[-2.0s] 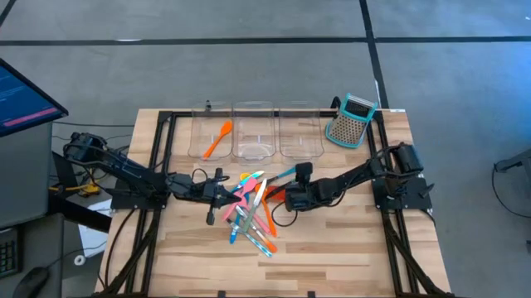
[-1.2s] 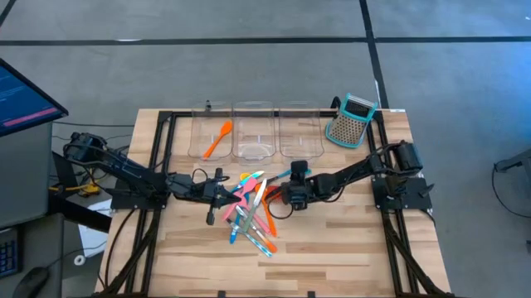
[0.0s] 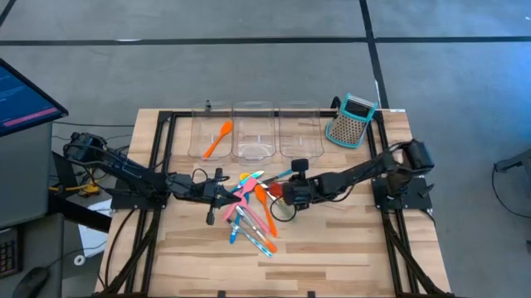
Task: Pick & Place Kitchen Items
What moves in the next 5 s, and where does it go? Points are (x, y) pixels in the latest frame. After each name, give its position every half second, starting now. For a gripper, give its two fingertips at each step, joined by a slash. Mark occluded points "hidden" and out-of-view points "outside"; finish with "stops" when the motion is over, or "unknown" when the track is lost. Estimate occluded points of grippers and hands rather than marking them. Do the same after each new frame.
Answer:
knife with teal handle: (288, 183) (288, 168) (290, 168) (287, 167) (279, 169) (287, 166) stops
robot's left gripper: (241, 200)/(241, 200) (241, 200)/(241, 200) (241, 200)/(241, 200) (243, 191)/(243, 191) (244, 170)/(244, 173) (243, 166)/(244, 169) (246, 162)/(246, 166) (249, 169)/(249, 174) (248, 166)/(249, 170) (249, 162)/(250, 172) (271, 163)/(272, 173)
robot's right gripper: (290, 179)/(290, 179) (293, 166)/(293, 166) (294, 169)/(294, 168) (293, 168)/(294, 167) (279, 170)/(279, 169) (284, 166)/(284, 165) stops

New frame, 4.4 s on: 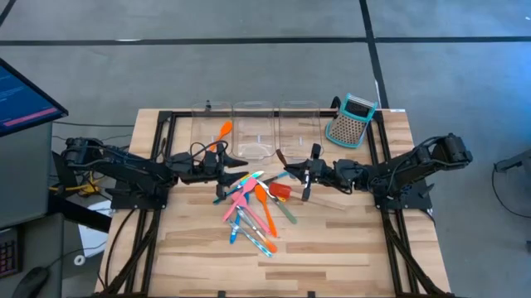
knife with teal handle: (286, 166) (286, 167) (285, 168) (285, 169) (285, 169) (285, 169) (285, 169) (285, 169) (280, 165) (266, 147) (252, 124)
robot's left gripper: (248, 164)/(249, 173) (265, 161)/(266, 171) (279, 159)/(280, 169) (279, 157)/(280, 165) (288, 163)/(288, 170) (289, 165)/(289, 169) (289, 167)/(289, 168) (289, 167)/(289, 167) (284, 163)/(284, 164) (272, 147)/(272, 147) (254, 117)/(254, 117)
robot's right gripper: (284, 167)/(284, 166) (284, 167)/(284, 167) (284, 170)/(284, 169) (284, 171)/(284, 170) (284, 171)/(284, 170) (284, 171)/(284, 170) (283, 171)/(284, 170) (283, 171)/(284, 170) (283, 170)/(284, 167) (293, 172)/(294, 164) (311, 178)/(311, 177)

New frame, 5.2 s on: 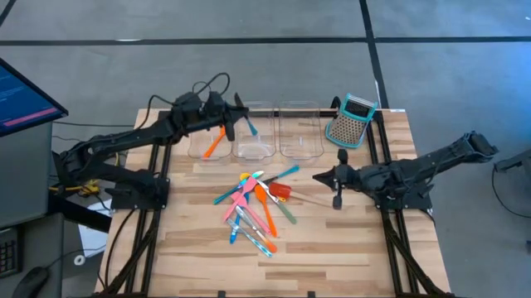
knife with teal handle: (246, 115) (248, 120) (249, 126) (250, 130) (251, 131) (251, 132) (251, 129) (252, 133) (254, 137) (256, 142) (256, 142)
robot's left gripper: (249, 109)/(249, 109) (253, 120)/(253, 120) (255, 126)/(255, 126) (253, 124)/(253, 124) (257, 131)/(257, 131) (257, 126)/(257, 126) (258, 123)/(258, 124) (258, 127)/(258, 127) (259, 124)/(260, 124) (260, 122)/(261, 124) (266, 125)/(266, 125)
robot's right gripper: (313, 178)/(313, 177) (309, 186)/(309, 186) stops

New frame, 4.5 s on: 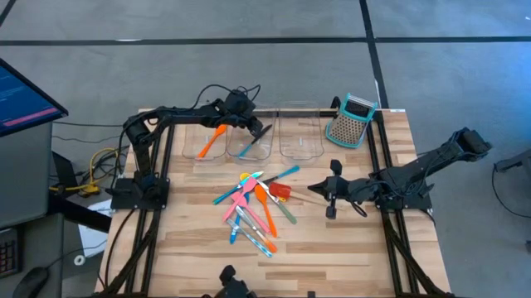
robot's left gripper: (260, 122)/(261, 124) (266, 125)/(266, 125) (255, 121)/(255, 121) (225, 154)/(225, 154) (222, 170)/(222, 170) (223, 175)/(223, 175) (222, 179)/(222, 179) (226, 179)/(226, 179) (229, 182)/(229, 182) stops
robot's right gripper: (308, 188)/(308, 188) (308, 188)/(308, 188) (307, 186)/(307, 186) (307, 186)/(307, 186) (306, 185)/(306, 185) (306, 185)/(306, 185) (306, 185)/(306, 185) (308, 177)/(308, 177) (299, 192)/(299, 192) (301, 197)/(301, 197) (307, 200)/(307, 200)

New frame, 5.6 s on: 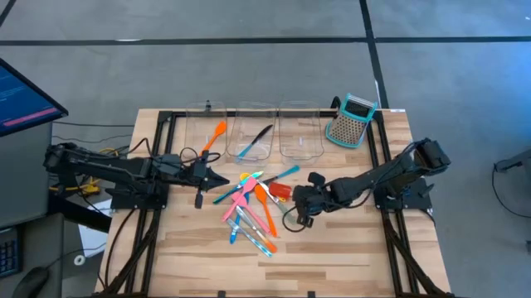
red spatula with wooden handle: (304, 198) (304, 198) (304, 198) (304, 198) (304, 194) (304, 187) (302, 177) (298, 172) (285, 166) (281, 163) (283, 161)
robot's left gripper: (229, 182)/(229, 182) (229, 182)/(229, 182) (229, 183)/(229, 183) (229, 183)/(229, 183) (229, 183)/(229, 183) (229, 183)/(229, 183) (229, 182)/(229, 182) (239, 179)/(238, 182) (256, 174)/(255, 181) (271, 169)/(270, 178) (276, 170)/(274, 180)
robot's right gripper: (296, 203)/(298, 198) (291, 203)/(293, 192) (291, 199)/(293, 191) (292, 195)/(293, 193) (294, 191)/(294, 190) (295, 182)/(295, 181) (293, 173)/(293, 172) (289, 169)/(289, 168) (275, 164)/(275, 164) (268, 160)/(268, 159) (271, 160)/(271, 159)

